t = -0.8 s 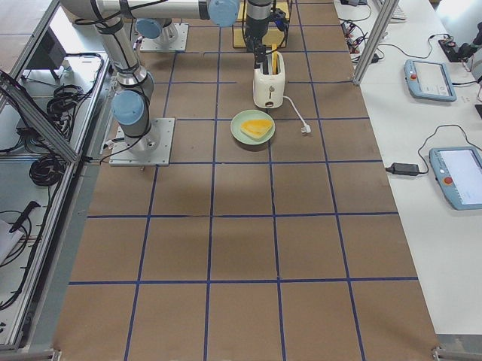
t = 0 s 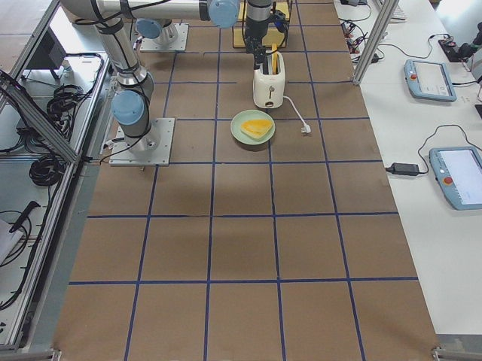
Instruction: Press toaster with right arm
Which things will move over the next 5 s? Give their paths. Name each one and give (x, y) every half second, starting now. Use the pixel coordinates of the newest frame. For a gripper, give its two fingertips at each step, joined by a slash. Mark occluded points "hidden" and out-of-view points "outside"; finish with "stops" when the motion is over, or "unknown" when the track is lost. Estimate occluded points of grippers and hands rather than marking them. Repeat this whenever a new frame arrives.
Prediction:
black robot gripper: (257, 68)/(258, 65) (261, 74)/(263, 72) (265, 80)/(268, 79) (268, 84)/(272, 84) (271, 87)/(274, 87) (271, 92)/(275, 92) (270, 97)/(274, 97) (271, 93)/(275, 93) (273, 83)/(277, 83) (269, 75)/(272, 75) (263, 69)/(266, 68)

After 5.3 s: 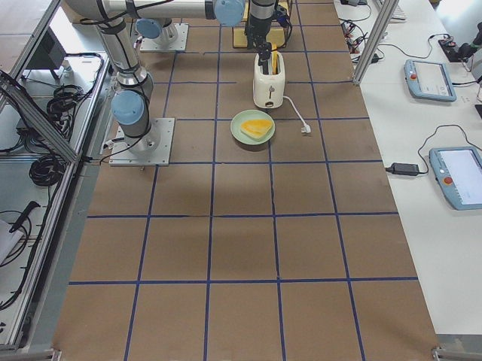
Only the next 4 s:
black robot gripper: (261, 65)/(263, 63) (259, 63)/(261, 61) (256, 62)/(258, 60) (252, 63)/(254, 61) (248, 65)/(250, 62) stops

